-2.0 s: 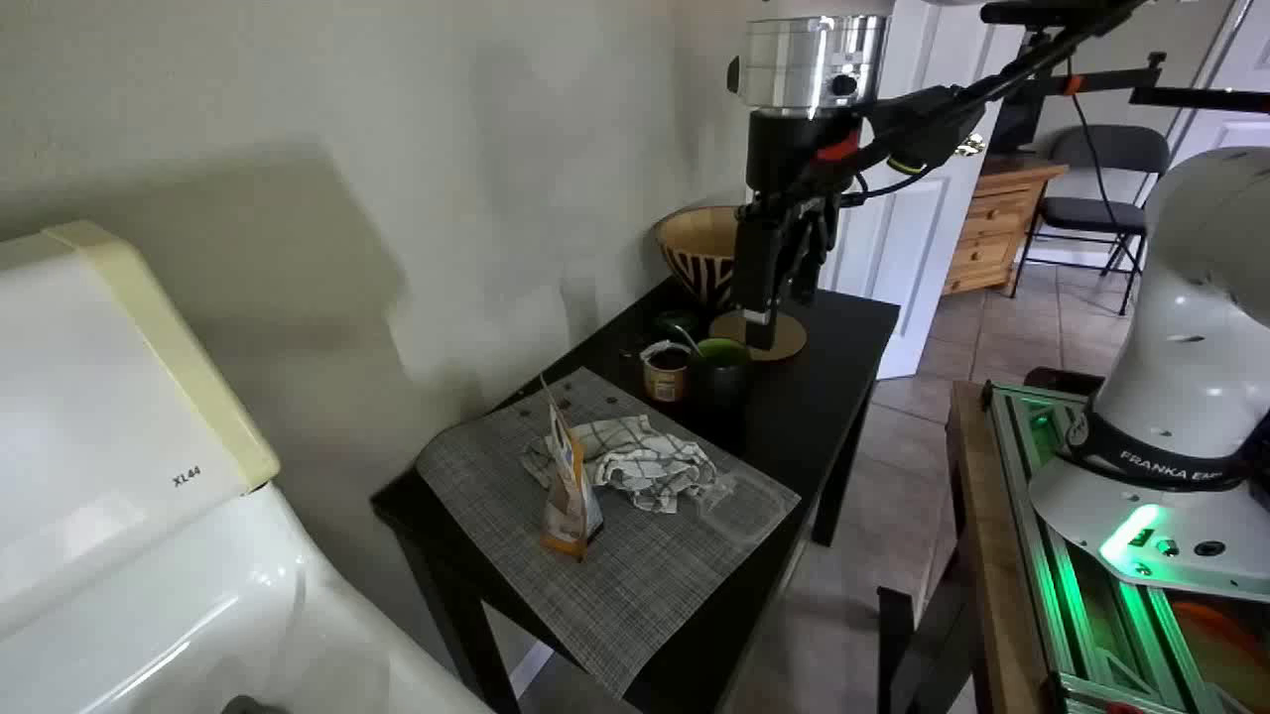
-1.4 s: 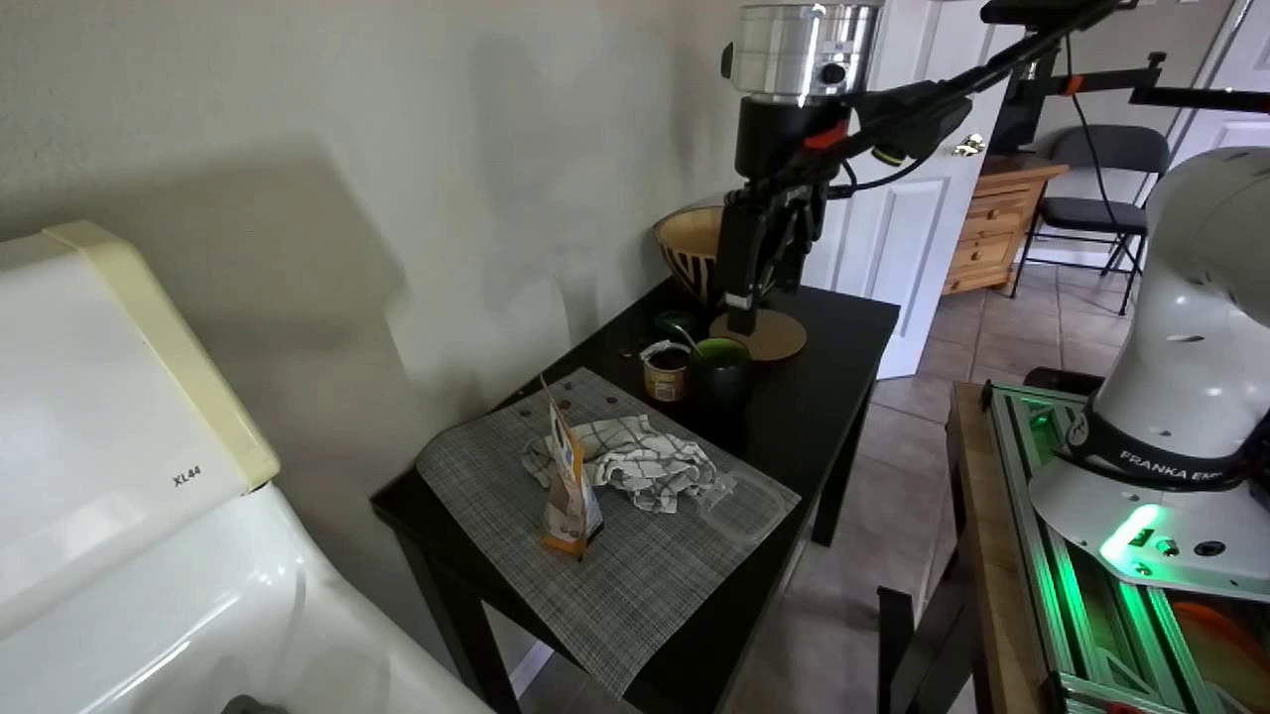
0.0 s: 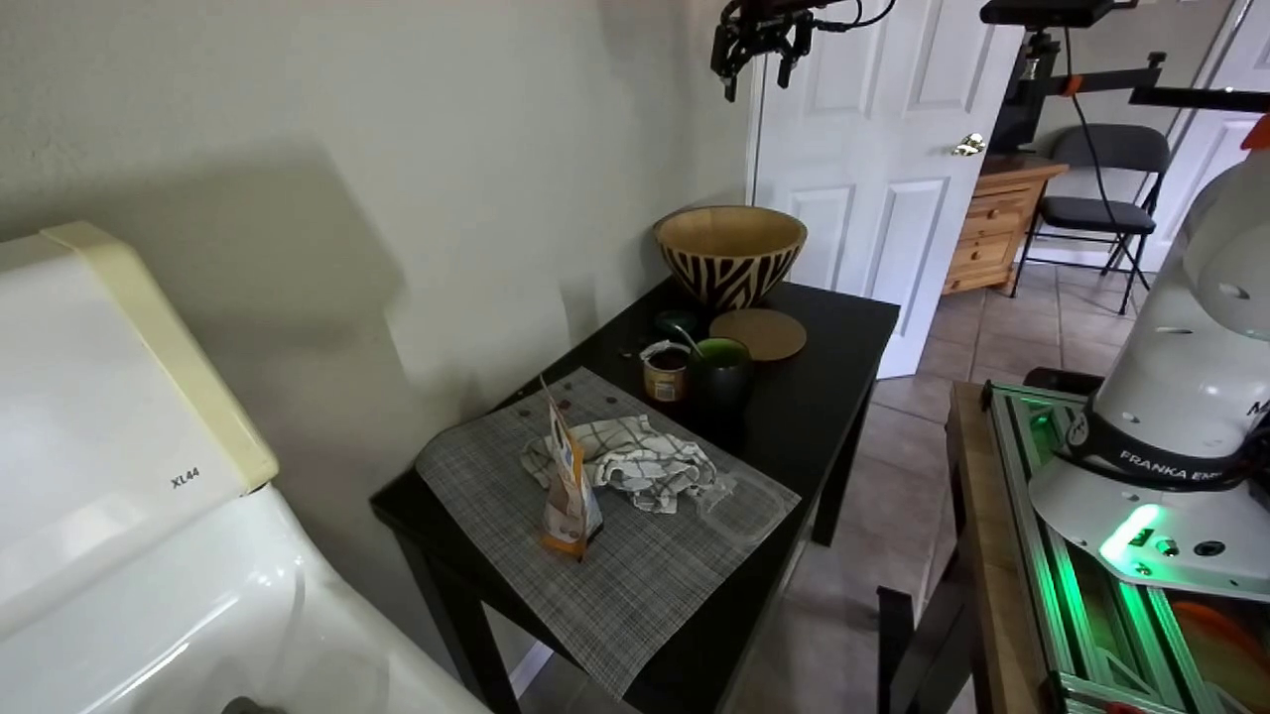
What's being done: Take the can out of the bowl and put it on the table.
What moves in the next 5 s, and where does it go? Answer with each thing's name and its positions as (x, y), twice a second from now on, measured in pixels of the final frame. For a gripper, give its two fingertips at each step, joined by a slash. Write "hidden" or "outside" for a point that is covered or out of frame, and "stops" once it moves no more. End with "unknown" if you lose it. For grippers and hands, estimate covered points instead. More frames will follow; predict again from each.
gripper: (781, 85)/(733, 99) (784, 89)/(739, 106) (786, 122)/(742, 139) (770, 161)/(725, 167) (768, 176)/(724, 179) (763, 239)/(721, 236) (745, 260)/(705, 253) (740, 273)/(702, 266) (738, 280)/(708, 277) stops

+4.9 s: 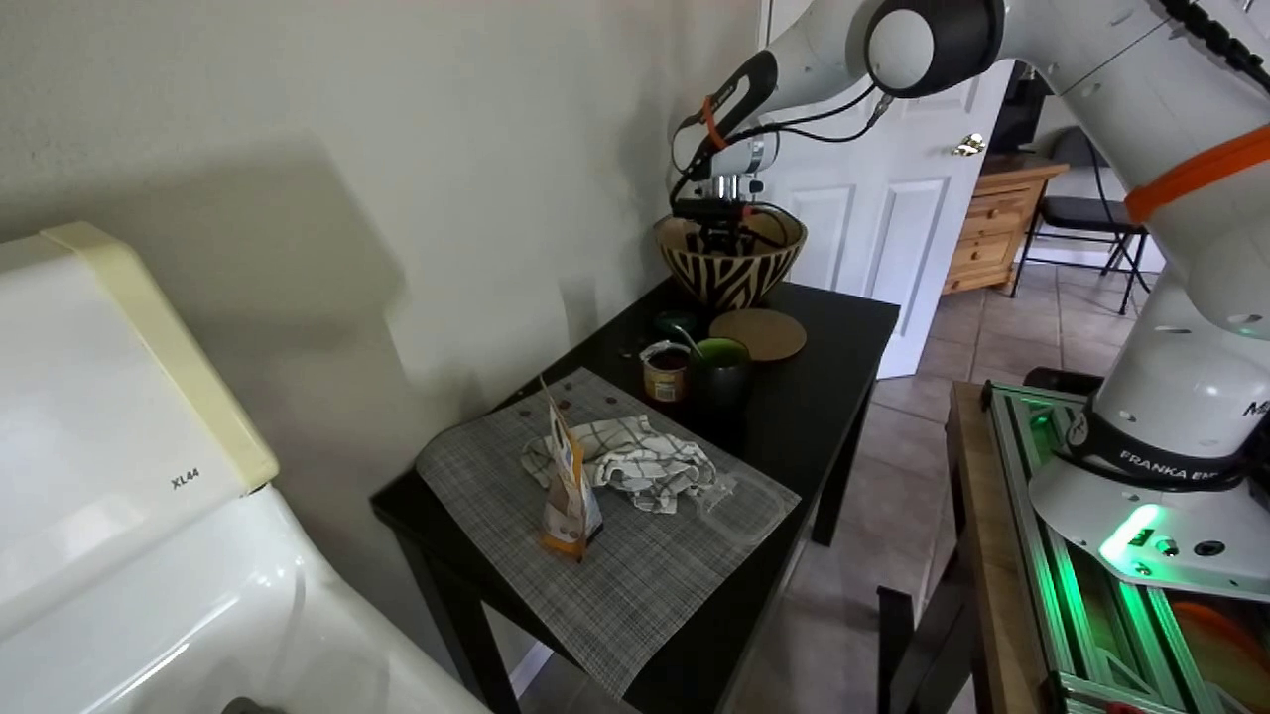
yellow drink can: hidden hidden hidden (713, 262) (718, 248) (712, 222) (692, 204) (702, 217) (711, 229) (720, 246) (719, 261)
gripper: (735, 284)/(708, 282) (740, 296)/(705, 294) (730, 288)/(705, 287) (729, 270)/(702, 268) (734, 261)/(705, 256) (728, 230)/(699, 221) (702, 214)/(670, 203) (683, 230)/(648, 218) (710, 248)/(676, 232) (743, 266)/(709, 252) (741, 278)/(706, 264)

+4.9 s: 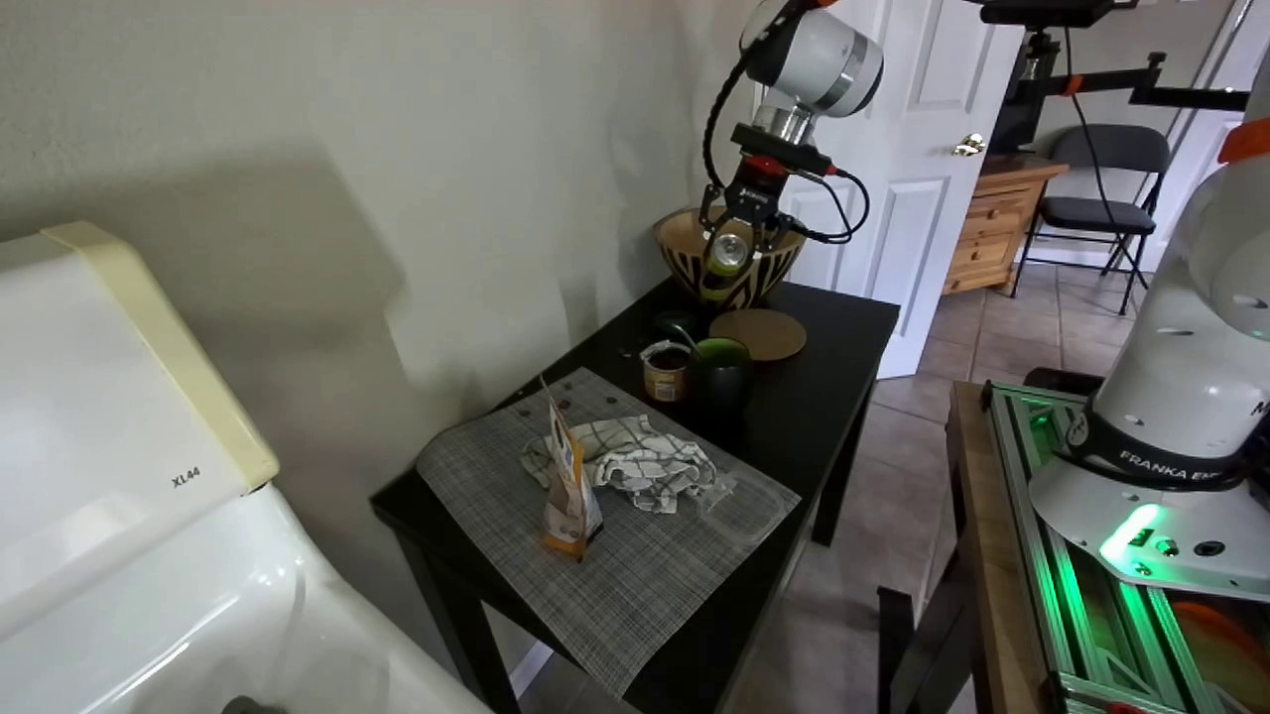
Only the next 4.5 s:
yellow drink can: (726, 262) (699, 258) (683, 262) (685, 278) (686, 293) (681, 295) (677, 300) (675, 310) stops
gripper: (743, 274)/(708, 261) (715, 269)/(683, 252) (691, 267)/(665, 250) (695, 289)/(670, 274) (697, 297)/(673, 281) (684, 292)/(663, 277) (679, 294)/(662, 281) (674, 304)/(658, 293) (674, 307)/(655, 292) (671, 293)/(648, 273)

